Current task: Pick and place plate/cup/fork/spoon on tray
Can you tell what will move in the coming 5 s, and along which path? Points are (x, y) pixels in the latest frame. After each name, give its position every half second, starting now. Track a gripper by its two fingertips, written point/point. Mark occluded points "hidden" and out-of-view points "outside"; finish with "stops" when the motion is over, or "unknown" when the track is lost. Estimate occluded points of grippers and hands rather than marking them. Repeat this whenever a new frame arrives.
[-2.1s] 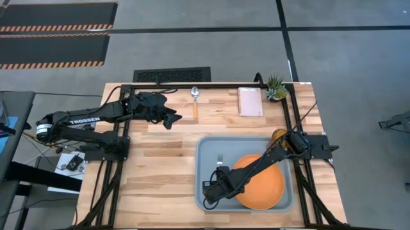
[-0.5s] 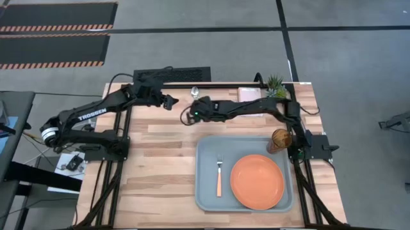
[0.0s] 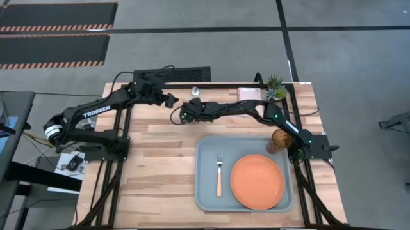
spoon with orange handle: (195, 102) (193, 103) (192, 109) (192, 112) (193, 115) (193, 118) (193, 118) (194, 118) (195, 119) (197, 120) (200, 120)
robot's right gripper: (189, 115)/(197, 113) (193, 116)/(197, 115) (195, 120)/(195, 120) (198, 131)/(200, 130) (192, 127)/(198, 123) (187, 121)/(193, 119) (189, 121)/(196, 118) (191, 123)/(197, 120) (196, 124)/(197, 123) stops

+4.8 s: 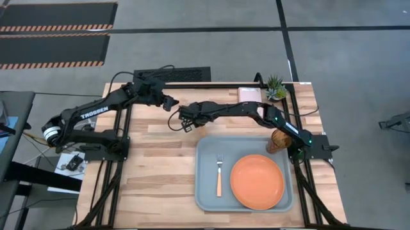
spoon with orange handle: (199, 120) (202, 126) (205, 152) (209, 169) (209, 172) (209, 175) stops
robot's left gripper: (173, 99)/(179, 102) (164, 88)/(169, 91) (167, 94)/(170, 96) (168, 98)/(170, 100) (168, 97)/(170, 99) (168, 97)/(170, 99) (168, 97)/(170, 99) (168, 97)/(170, 99) (168, 96)/(170, 98) (165, 80)/(163, 84) (159, 81)/(154, 89)
robot's right gripper: (196, 122)/(197, 122) (197, 128)/(198, 127) (203, 157)/(204, 156) (207, 170)/(209, 170) (212, 173)/(214, 173) (208, 177)/(210, 177) (209, 178)/(211, 178) (208, 178)/(213, 178) (206, 176)/(212, 175) (214, 136)/(218, 132) (258, 101)/(262, 96)

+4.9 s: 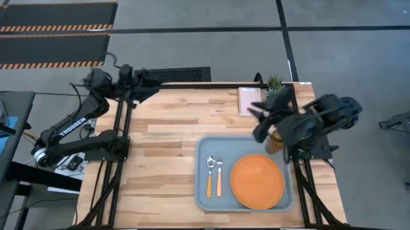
robot's left gripper: (162, 81)/(159, 88) (157, 77)/(153, 86) (167, 84)/(165, 93) (170, 96)/(168, 105) (165, 108)/(162, 118) (159, 116)/(156, 125) (158, 116)/(155, 125) (160, 115)/(159, 122) (162, 117)/(161, 123) (163, 118)/(163, 125) (163, 120)/(164, 126)
robot's right gripper: (248, 107)/(252, 102) (283, 99)/(286, 95) (274, 127)/(274, 123) (277, 120)/(276, 115) (268, 123)/(267, 118) (275, 123)/(274, 117) (271, 113)/(271, 108) (268, 113)/(268, 109) (264, 116)/(264, 112) (259, 120)/(259, 116) (258, 121)/(258, 117)

